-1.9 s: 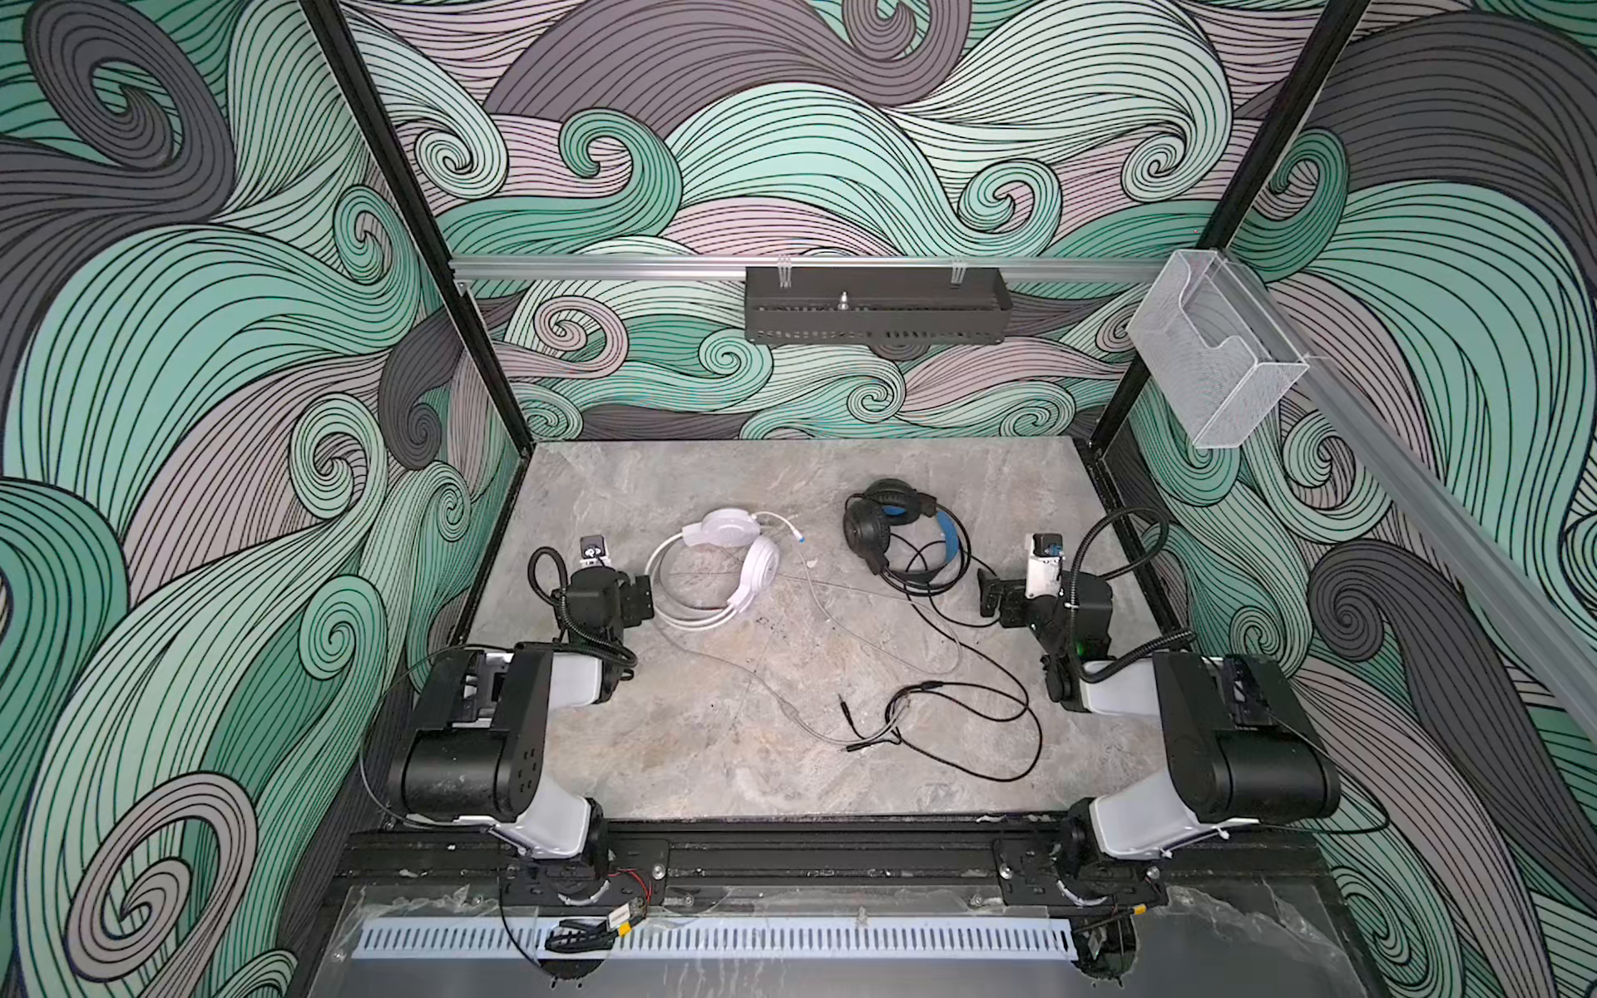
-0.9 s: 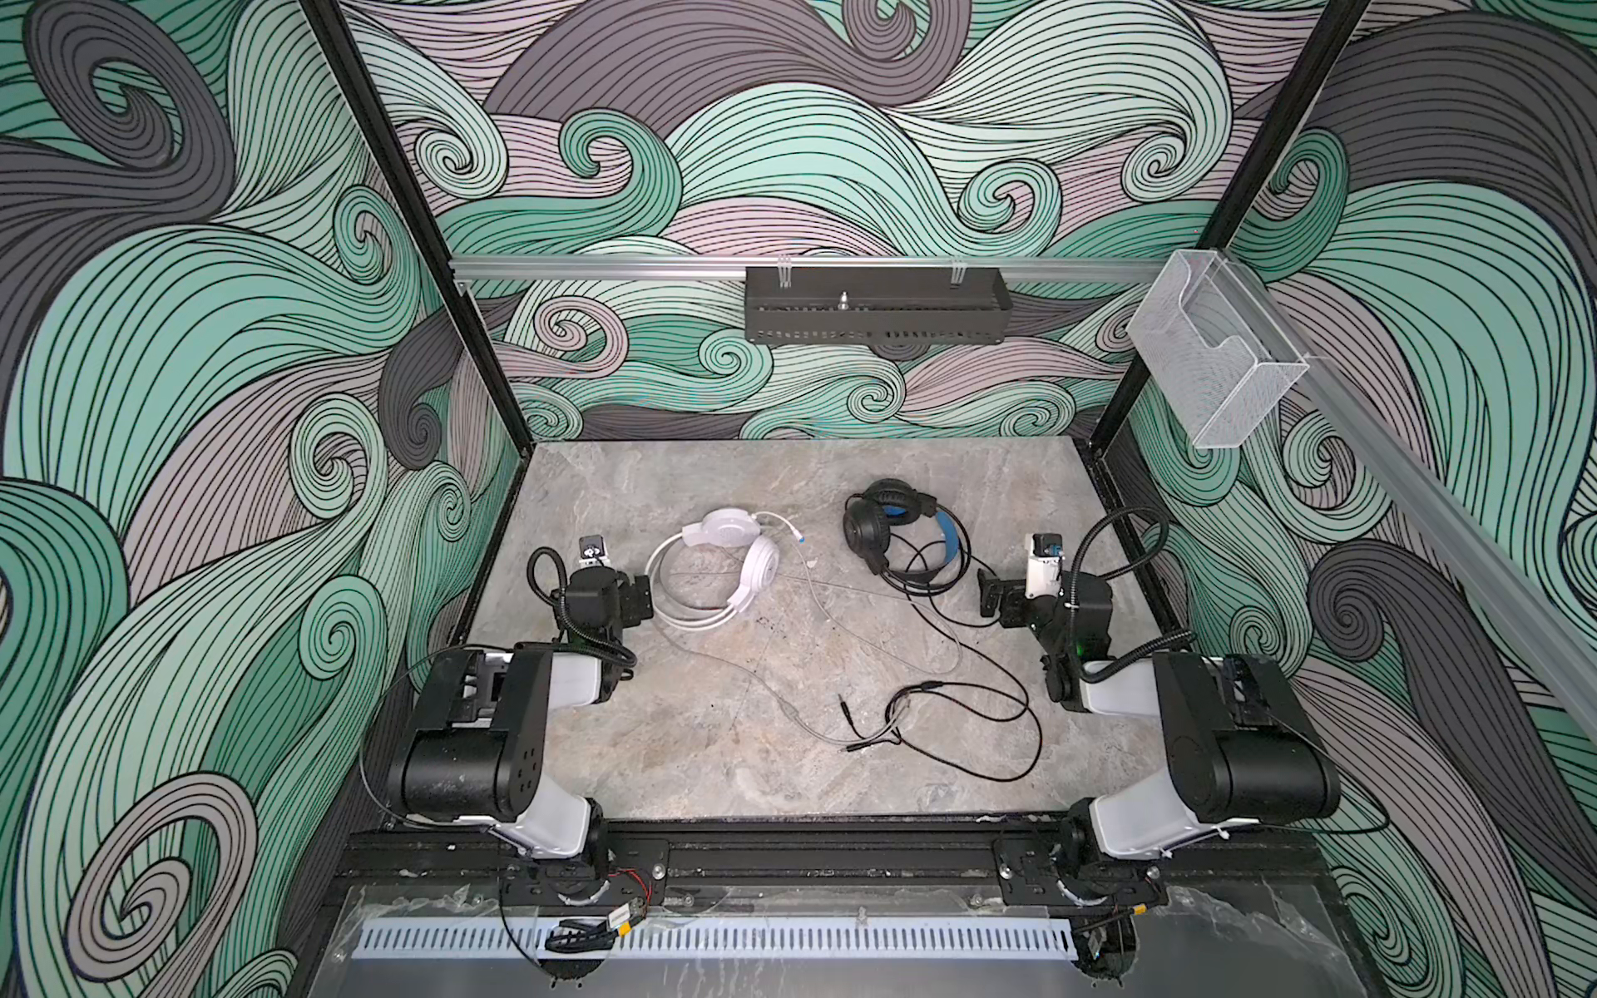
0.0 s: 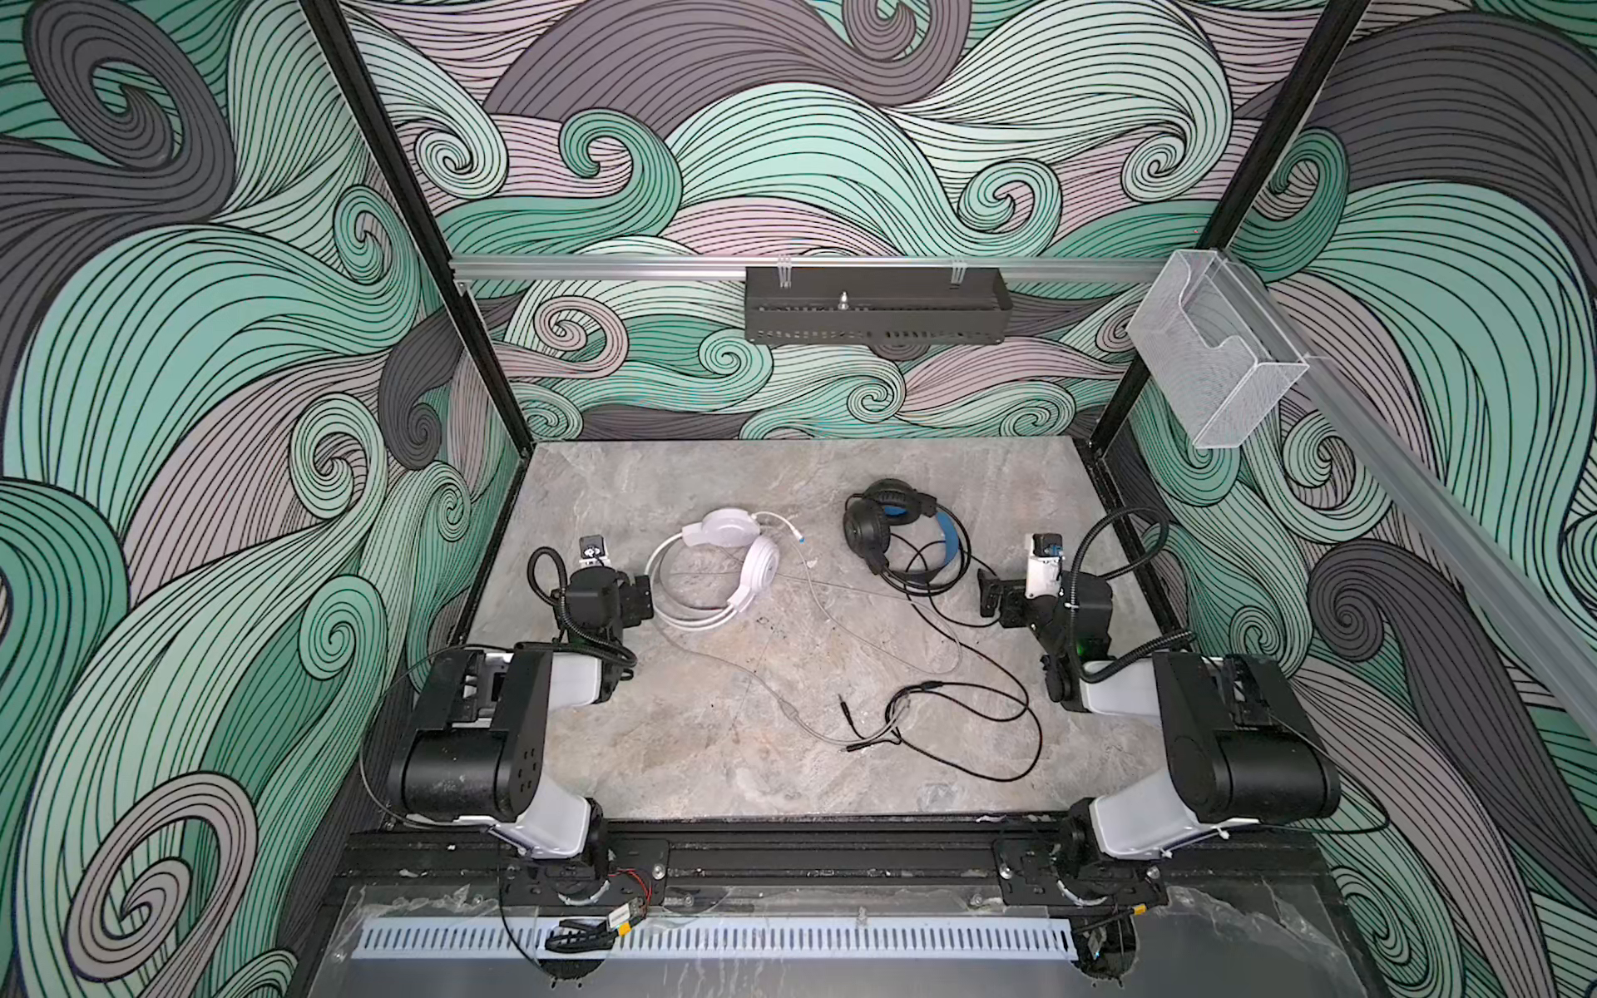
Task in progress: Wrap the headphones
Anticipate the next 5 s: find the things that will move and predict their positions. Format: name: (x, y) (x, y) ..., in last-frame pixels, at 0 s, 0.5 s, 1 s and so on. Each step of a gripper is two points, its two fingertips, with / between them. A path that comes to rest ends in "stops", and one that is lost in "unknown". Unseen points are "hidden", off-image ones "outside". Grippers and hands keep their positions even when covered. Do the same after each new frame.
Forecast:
white headphones with cable: (716, 564) (716, 564) (716, 564) (716, 564) (720, 563) (739, 564) (774, 585) (793, 606) (793, 604) (800, 597) (786, 544)
robot's left gripper: (575, 588)/(634, 579) (566, 580)/(626, 569) (559, 582)/(620, 555) (617, 612)/(669, 579) (648, 619)/(688, 594) (675, 595)/(676, 595) (717, 600)/(718, 600) (715, 609)/(737, 606) (718, 616)/(739, 612) (725, 614)/(728, 614) (706, 550)/(708, 550)
robot's right gripper: (980, 572)/(1036, 568) (995, 558)/(1054, 560) (958, 511)/(1019, 519) (892, 531)/(954, 522) (876, 555)/(936, 531) (879, 553)/(939, 526) (890, 549)/(951, 521) (888, 557)/(949, 528) (888, 561)/(949, 532) (890, 562)/(951, 533) (889, 586)/(946, 554)

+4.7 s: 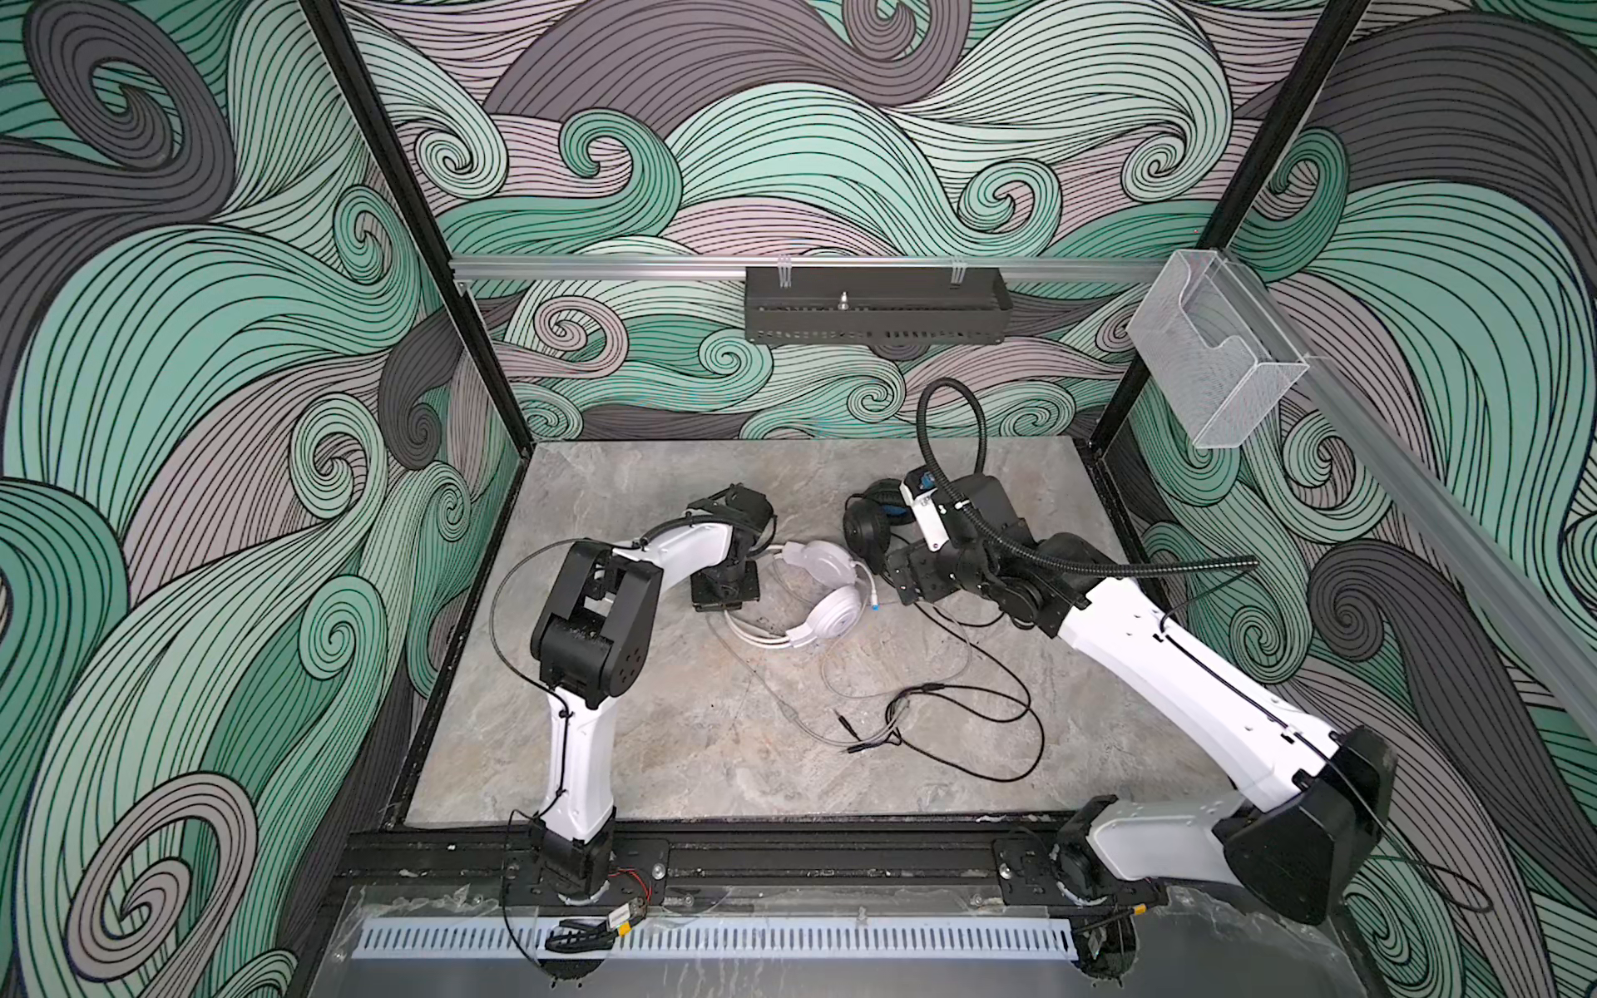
white headphones with cable: (801, 594) (779, 519) (777, 503) (776, 488) (774, 466) (767, 443) (756, 426) (728, 442) (717, 455) (722, 512) (775, 577)
robot's left gripper: (723, 609)/(724, 609) (695, 510)/(697, 510) (670, 469)/(672, 469) (681, 471)/(684, 471) (681, 453)/(683, 453) (670, 432)/(672, 432) (660, 430)/(662, 430) (631, 455)/(633, 454) (625, 476)/(627, 475) (623, 525)/(625, 524) (691, 545)/(693, 546)
robot's right gripper: (890, 566)/(951, 537) (887, 598)/(940, 565) (883, 584)/(918, 563) (849, 598)/(873, 571) (838, 601)/(853, 585) (843, 622)/(854, 611) (847, 640)/(857, 630) (890, 624)/(891, 623) (939, 630)/(940, 628) (876, 576)/(877, 574) (864, 505)/(865, 503)

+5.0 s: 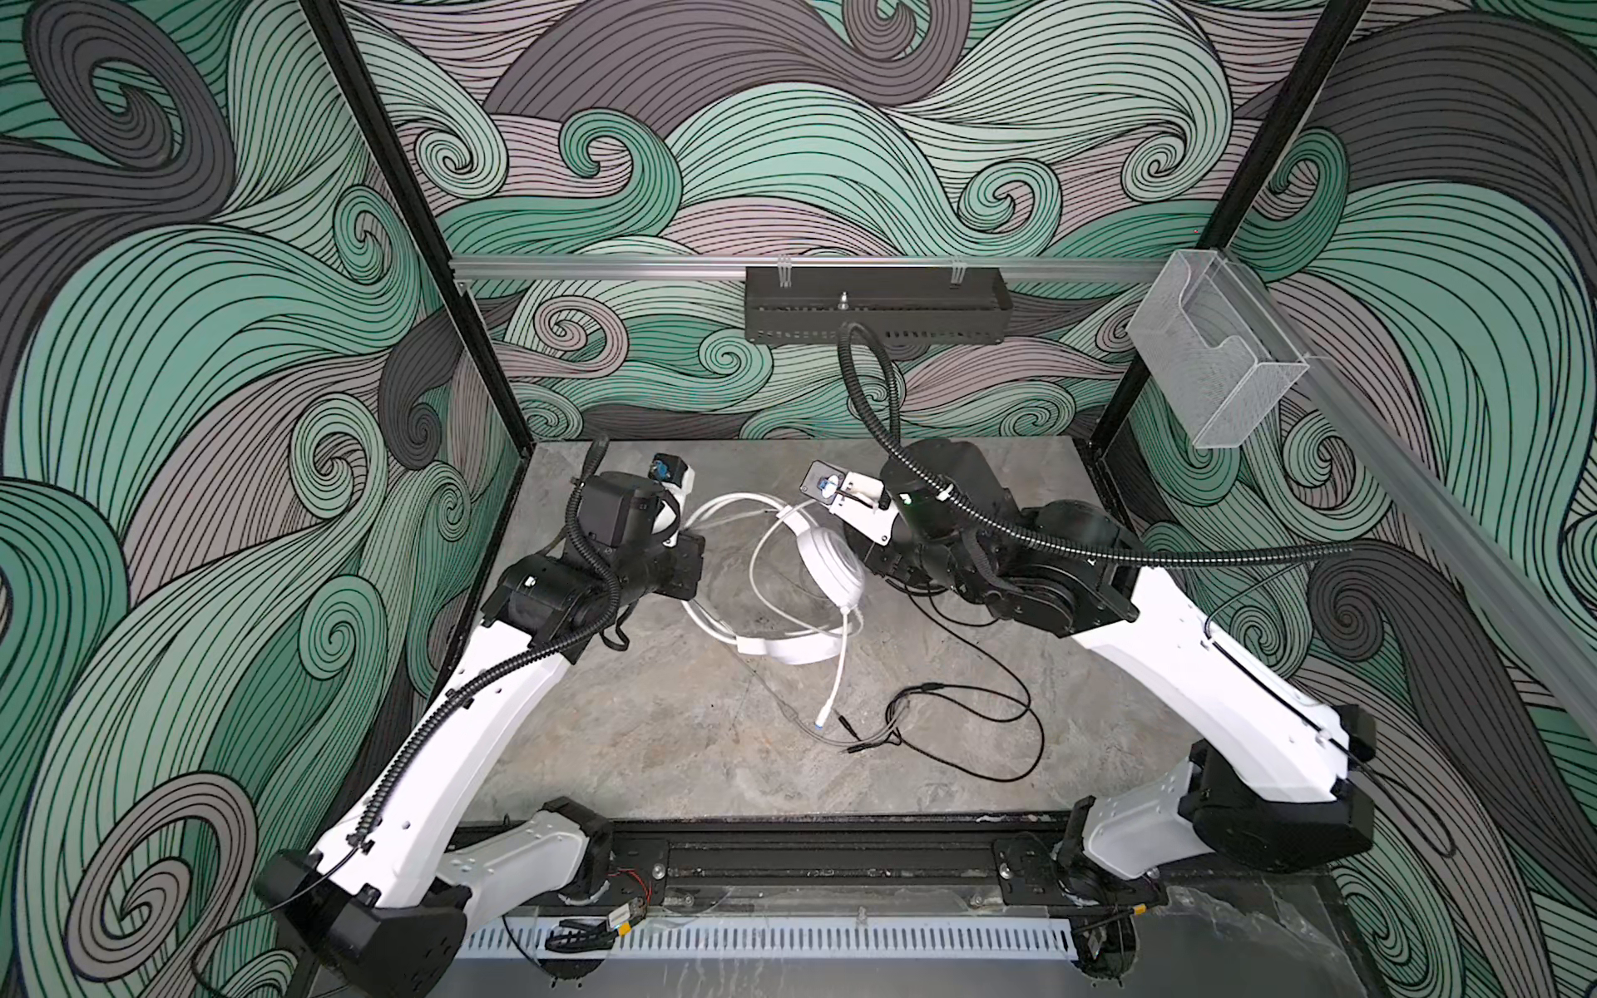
white headphones with cable: (779, 581) (806, 607) (817, 605) (823, 571) (814, 497) (809, 467) (814, 454) (813, 423) (801, 404) (788, 398) (775, 395)
robot's left gripper: (695, 547)/(697, 548) (732, 555)/(734, 555) (750, 552)/(752, 552) (751, 511)/(752, 512) (735, 455)/(736, 456) (726, 439)/(728, 439) (729, 431)/(731, 431) (727, 412)/(729, 411) (711, 403)/(713, 402) (685, 381)/(687, 380) (679, 413)/(681, 412)
robot's right gripper: (866, 502)/(867, 500) (886, 493)/(888, 492) (873, 522)/(886, 506) (855, 543)/(880, 518) (830, 507)/(850, 491) (808, 509)/(822, 491) (780, 511)/(793, 499) (769, 525)/(779, 518) (775, 545)/(777, 543) (805, 598)/(806, 597) (824, 638)/(825, 636)

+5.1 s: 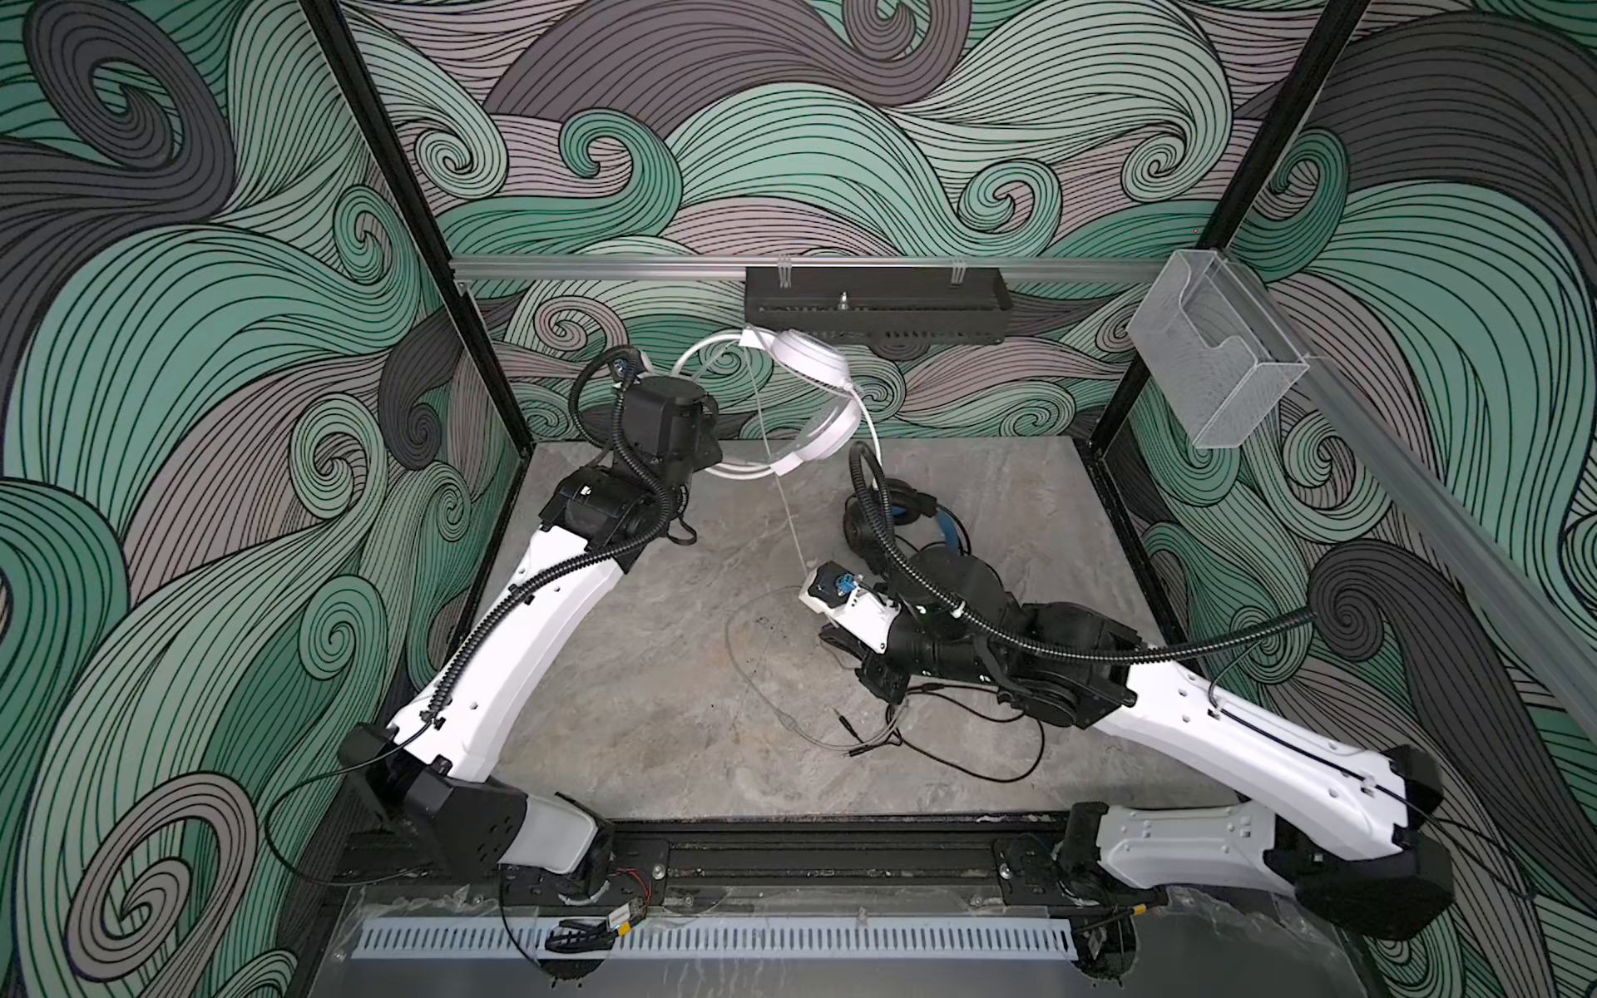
white headphones with cable: (774, 407) (786, 479) (786, 541) (784, 519) (787, 495) (795, 534) (804, 597) (816, 612) (833, 571) (851, 504) (837, 450)
robot's left gripper: (678, 422)/(680, 422) (702, 470)/(704, 470) (695, 499)/(697, 500) (683, 488)/(685, 488) (689, 461)/(691, 461) (715, 466)/(717, 467) (742, 512)/(744, 514) (742, 531)/(744, 532) (740, 497)/(742, 499) (747, 426)/(749, 427) (730, 408)/(733, 409)
robot's right gripper: (824, 634)/(825, 633) (823, 599)/(823, 597) (843, 578)/(844, 576) (808, 598)/(809, 595) (801, 620)/(802, 618) (854, 590)/(854, 588) (868, 546)/(869, 544) (885, 528)/(888, 524) (863, 492)/(875, 480) (809, 514)/(822, 502) (806, 537)/(808, 535)

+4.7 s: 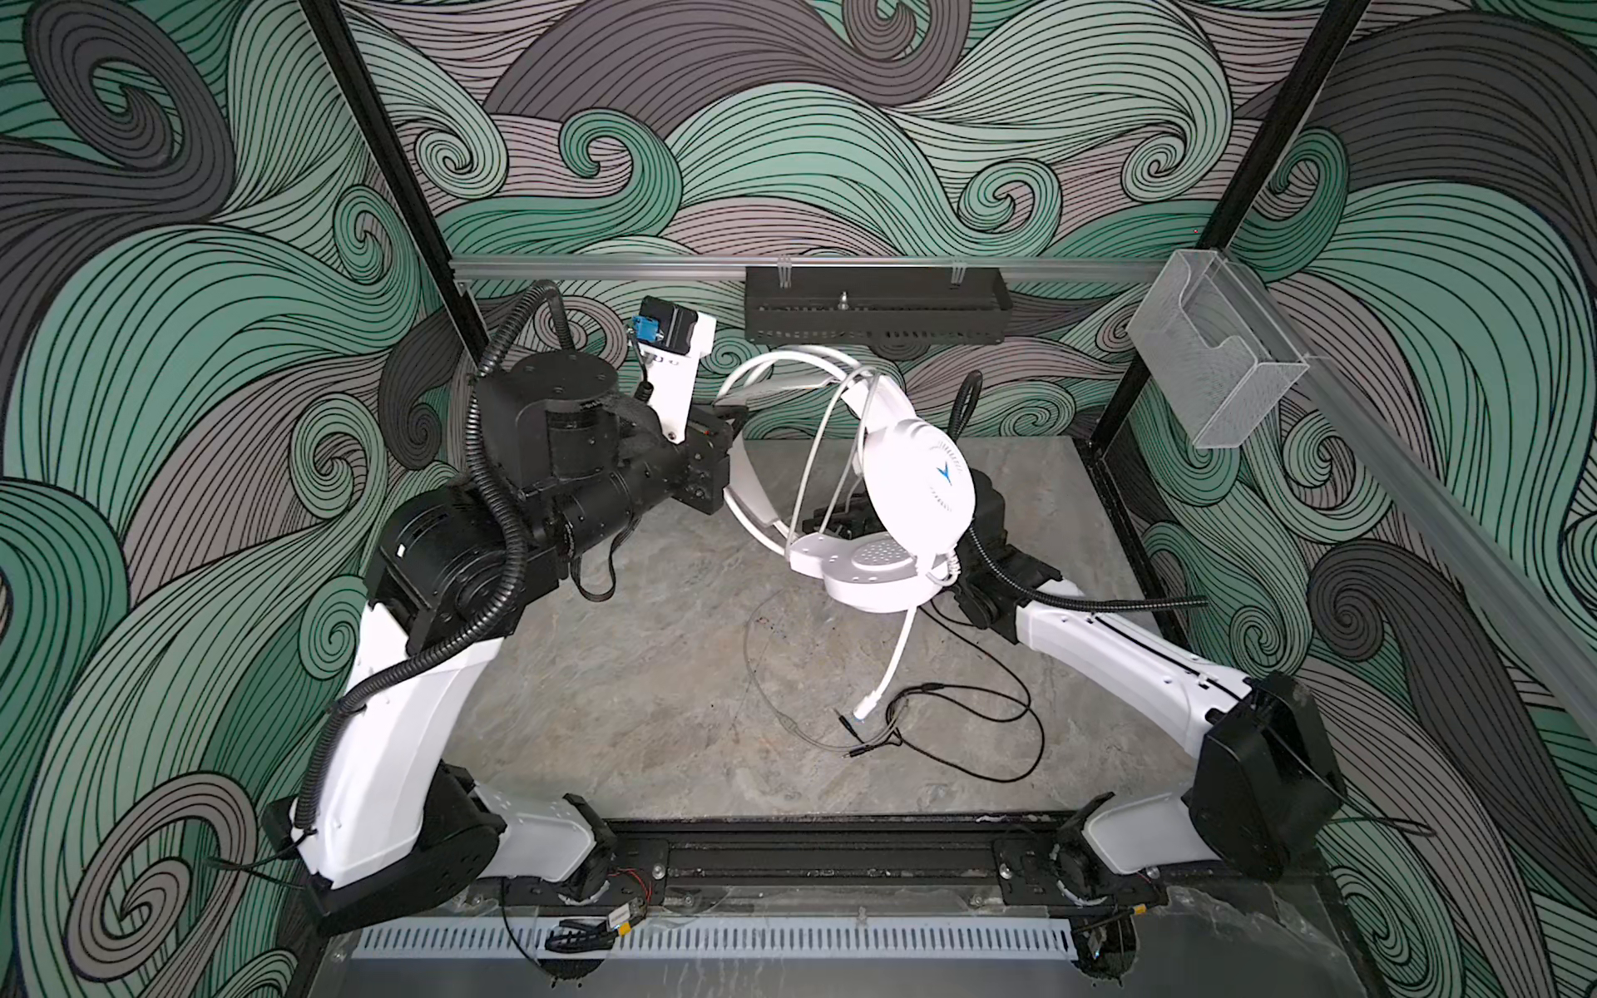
white headphones with cable: (851, 484) (825, 421) (808, 370) (817, 406) (822, 438) (818, 454) (806, 450) (796, 444) (784, 449) (785, 428) (792, 429)
robot's left gripper: (744, 413)/(746, 414) (712, 406)/(714, 406) (696, 380)/(698, 379) (718, 402)/(720, 402) (741, 426)/(743, 427) (718, 413)/(720, 413) (699, 416)/(701, 416) (669, 417)/(672, 417) (676, 427)/(678, 427) (671, 427)/(673, 426) (683, 437)/(685, 436)
robot's right gripper: (804, 525)/(815, 516) (809, 551)/(809, 550) (825, 592)/(826, 591) (828, 604)/(829, 603) (853, 600)/(854, 598) (848, 611)/(849, 609) (857, 632)/(858, 630) (878, 643)/(880, 640) (882, 650)/(904, 611) (916, 589)/(962, 560) (839, 566)/(873, 538)

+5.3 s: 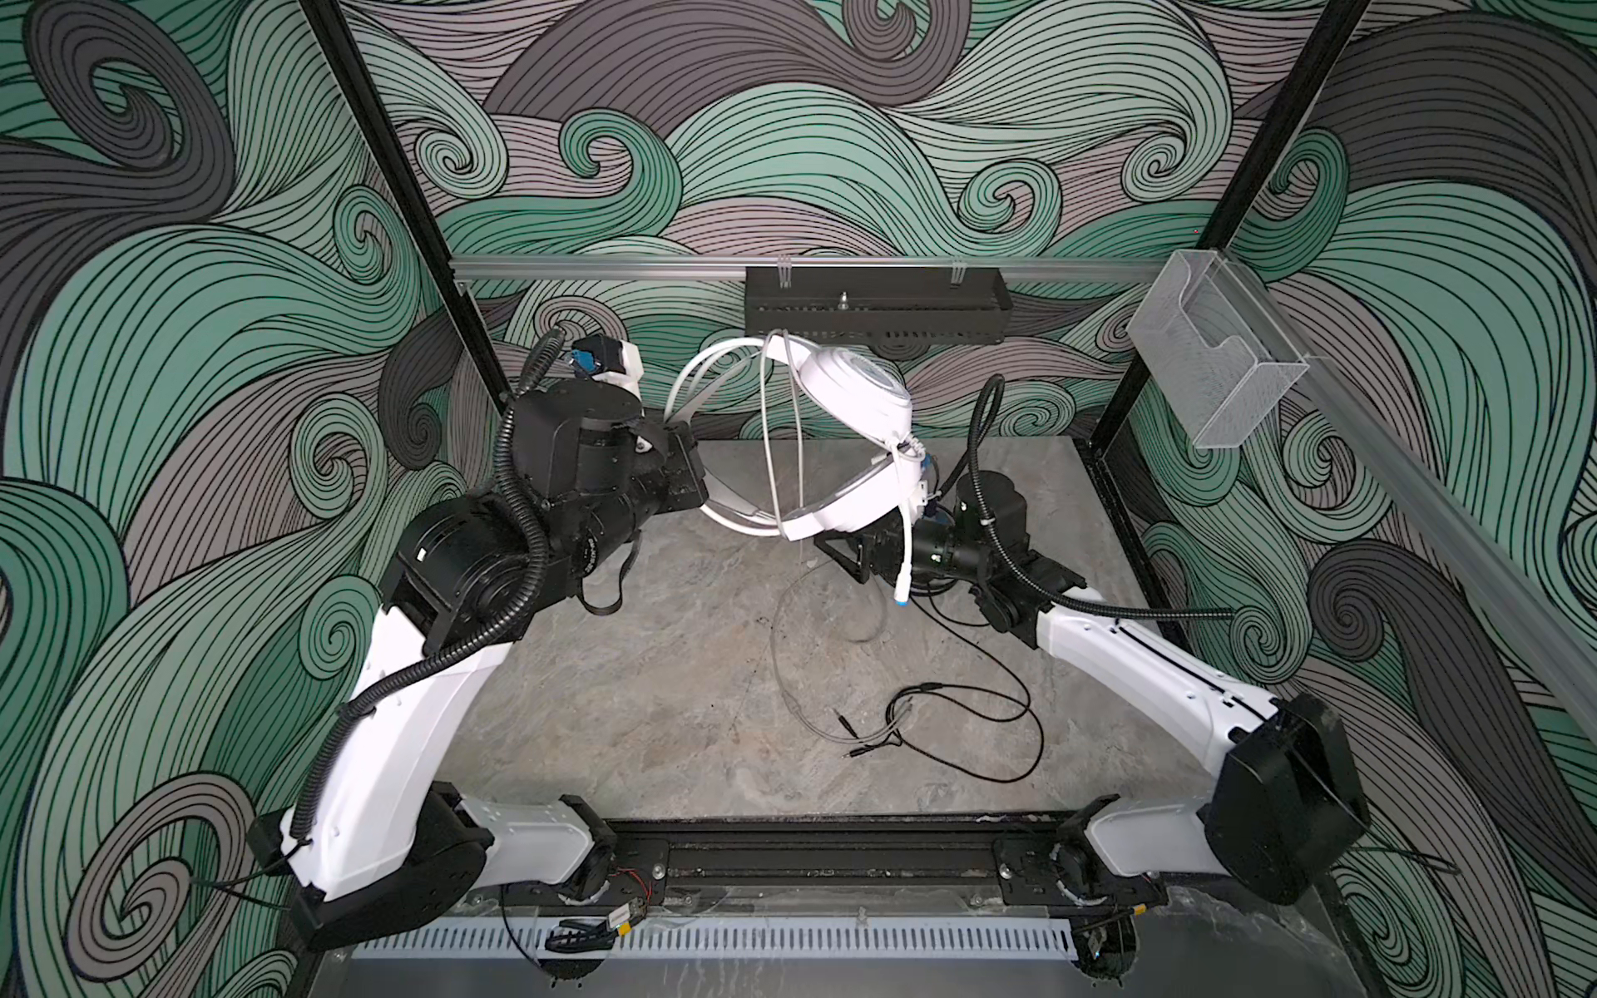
white headphones with cable: (798, 439) (806, 434) (808, 429) (808, 429) (776, 404) (766, 404) (787, 475) (792, 545) (805, 589) (825, 602) (843, 599)
robot's left gripper: (690, 439)/(692, 439) (696, 438)/(698, 437) (699, 435)/(701, 435) (699, 434)/(702, 434) (677, 432)/(678, 431) (672, 428)/(674, 427) (696, 456)/(698, 456) (713, 480)/(714, 481) (739, 515)/(741, 517) (754, 514)/(756, 516) (770, 487)/(772, 488)
robot's right gripper: (816, 538)/(847, 511) (792, 540)/(814, 514) (783, 566)/(793, 556) (793, 601)/(797, 596) (807, 645)/(808, 644) (820, 685)/(821, 683) (832, 625)/(833, 623) (864, 552)/(865, 550) (885, 511)/(886, 509) (897, 526)/(905, 515) (881, 508)/(890, 500)

